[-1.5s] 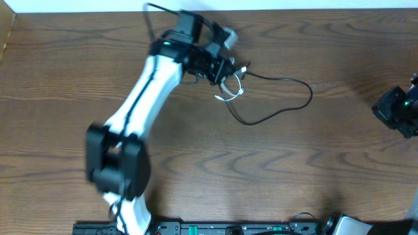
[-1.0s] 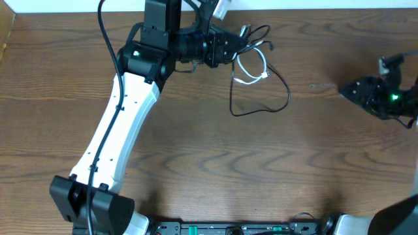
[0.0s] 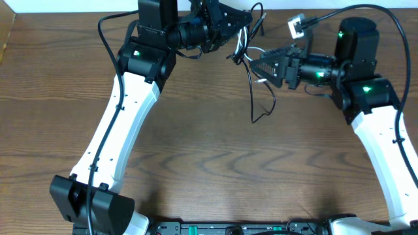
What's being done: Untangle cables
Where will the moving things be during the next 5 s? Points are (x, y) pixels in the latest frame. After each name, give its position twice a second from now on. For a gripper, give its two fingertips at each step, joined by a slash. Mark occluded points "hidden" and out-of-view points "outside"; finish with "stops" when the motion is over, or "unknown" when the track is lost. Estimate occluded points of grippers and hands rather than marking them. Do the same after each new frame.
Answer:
white cable: (250, 52) (248, 51) (247, 51) (246, 61) (228, 92) (226, 88) (224, 86) (238, 91) (250, 94) (255, 91) (261, 87)
thick black cable: (259, 84) (257, 81) (255, 78) (258, 81) (257, 108) (254, 111) (248, 103) (256, 94) (266, 88) (269, 88) (274, 85)
thin black USB cable: (247, 39) (245, 40) (244, 41) (242, 51) (225, 83) (224, 87) (222, 86) (235, 93) (247, 99) (248, 97) (253, 93)
robot's left gripper: (250, 18)/(250, 17) (256, 26)/(257, 25) (253, 28)/(253, 27) (255, 36)/(255, 35) (233, 68)/(234, 68) (233, 69)/(234, 68) (233, 70)/(233, 69) (205, 85)/(217, 81) (233, 96)/(245, 99) (245, 96)/(257, 101) (252, 97)/(260, 101)
robot's right gripper: (250, 64)/(258, 58) (239, 57)/(246, 53) (241, 51)/(244, 49) (256, 61)/(256, 61) (253, 77)/(260, 78) (233, 89)/(241, 87) (236, 82)/(236, 82) (259, 93)/(259, 93) (263, 93)/(263, 93) stops

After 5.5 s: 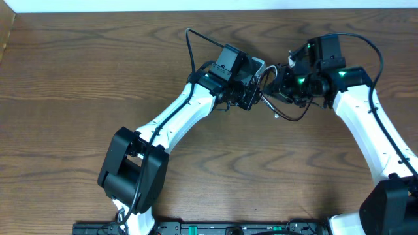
white cable: (266, 88) (270, 93) (257, 101) (245, 113) (241, 110) (236, 114) (261, 115) (279, 116) (282, 116) (282, 118) (300, 91)
thick black cable: (286, 93) (287, 95) (275, 112) (261, 117) (252, 114) (251, 113) (265, 112) (278, 111) (282, 109) (282, 106) (291, 95)
thin black USB cable: (259, 89) (259, 91) (248, 92) (242, 85) (238, 74) (234, 83) (232, 100) (236, 109) (240, 114) (242, 129) (247, 121)
robot's left gripper: (258, 97)/(259, 98) (241, 96)/(242, 96) (227, 89)/(228, 89) (251, 81)/(252, 82) (244, 62)/(245, 62) (237, 68)/(238, 68) (221, 86)/(222, 86) (227, 97)/(228, 97) (222, 92)/(236, 94) (253, 99)/(266, 106) (257, 105)/(270, 113)
robot's right gripper: (265, 91)/(265, 91) (289, 102)/(289, 102) (311, 124)/(315, 126) (269, 94)/(286, 96) (244, 107)/(255, 103) (253, 110)/(253, 110) (274, 116)/(274, 116) (310, 107)/(310, 107) (303, 100)/(303, 100) (296, 93)/(296, 93) (321, 74)/(321, 74)

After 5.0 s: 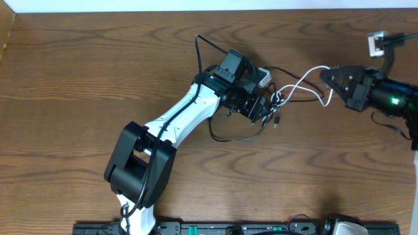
white cable: (300, 91) (307, 102) (309, 101) (311, 101) (304, 104) (242, 109) (184, 109) (209, 107) (209, 108) (228, 109) (278, 110)
thick black cable: (291, 95) (301, 110) (294, 106) (288, 103) (278, 99) (243, 104) (207, 114) (221, 115) (231, 117) (249, 116) (280, 109)
thin black USB cable: (247, 121) (265, 130) (253, 117) (242, 105) (225, 86) (182, 73) (155, 76) (177, 70) (183, 69) (198, 67) (229, 60)
robot's left gripper: (257, 105)/(270, 113) (275, 104)/(292, 112) (287, 116)/(291, 117) (255, 99)/(256, 99) (210, 58)/(211, 59) (143, 42)/(144, 41) (177, 24)/(178, 24) (190, 8)/(191, 8) (200, 14)/(201, 14) (197, 8)/(197, 8) outside
robot's right gripper: (321, 74)/(321, 74) (322, 75)/(322, 75) (322, 77)/(322, 77) (352, 86)/(352, 86) (382, 100)/(382, 100) (379, 106)/(394, 120) (318, 80)/(334, 85) (242, 83)/(254, 72) (205, 97)/(218, 85) (246, 91)/(246, 91) (312, 101)/(312, 101)

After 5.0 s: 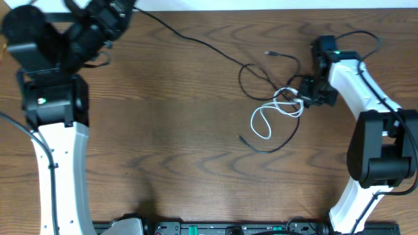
white cable: (278, 110) (285, 112) (271, 106) (264, 114) (263, 116) (261, 117) (254, 123) (249, 120) (244, 120) (239, 125) (239, 125)
thick black cable: (280, 109) (284, 108) (288, 102) (297, 114) (297, 114) (296, 113) (286, 116) (276, 116) (247, 99) (214, 97) (192, 92)
thin black USB cable: (229, 60) (212, 70) (221, 80) (231, 101) (231, 101) (230, 102) (248, 112) (249, 106) (242, 112) (245, 115) (245, 115)
robot's left gripper: outside outside (156, 39)/(164, 35) (213, 61)/(227, 58) (265, 82)/(277, 79) (266, 92)/(273, 91) (221, 84)/(225, 83) (220, 77)/(221, 77) (215, 18)/(216, 18) outside outside
robot's right gripper: (312, 101)/(312, 101) (303, 99)/(303, 99) (292, 66)/(292, 66) (283, 70)/(283, 70) (288, 71)/(288, 71) (304, 69)/(304, 69) (391, 89)/(391, 89) (368, 83)/(375, 87) (323, 78)/(340, 82) (271, 85)/(290, 80) (200, 93)/(201, 72)

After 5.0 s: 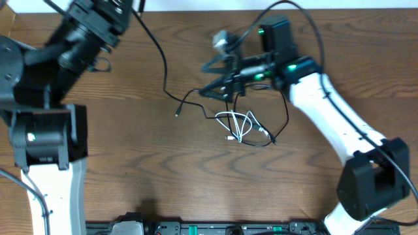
white cable: (239, 125) (239, 123) (240, 123) (243, 123) (237, 116) stops
thick black cable: (192, 92) (189, 91) (191, 91) (226, 78) (263, 44) (327, 54) (395, 82) (411, 129) (408, 142) stops
robot's left gripper: outside outside outside (156, 9)/(160, 1) (159, 11)/(163, 4) (159, 17)/(165, 11) (183, 35)/(194, 31) (204, 44)/(218, 41) (211, 50)/(226, 48) (230, 82)/(248, 84) (231, 110)/(244, 112)
robot's right gripper: (200, 93)/(201, 72) (164, 114)/(163, 98) (174, 95)/(174, 95) (215, 58)/(215, 58) outside outside outside outside outside (406, 39)/outside (395, 42)/outside

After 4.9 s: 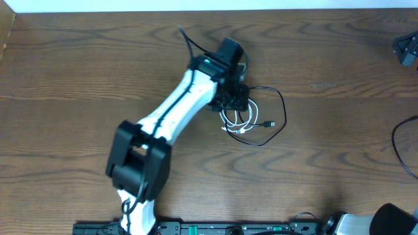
white cable: (237, 113) (239, 114) (233, 90) (224, 67) (221, 60) (230, 59) (263, 44) hidden hidden hidden hidden
thin black USB cable: (245, 114) (245, 114) (250, 115) (251, 116) (253, 116) (254, 117) (257, 116) (263, 113) (269, 111) (274, 108) (274, 108)
robot's left gripper: (231, 107)/(247, 109) (236, 110)/(237, 110) (233, 54)/(235, 54) (220, 10)/(221, 10) (226, 17)/(227, 17) (227, 33)/(227, 33) (205, 40)/(219, 38) (202, 49)/(217, 48) (204, 52)/(219, 51) (202, 55)/(217, 54) (202, 56)/(217, 54)
robot's right gripper: (396, 41)/outside (388, 50)/outside (348, 51)/(378, 59) (289, 55)/(309, 43) (246, 40)/(258, 17) (229, 24)/(229, 24) outside outside outside outside outside

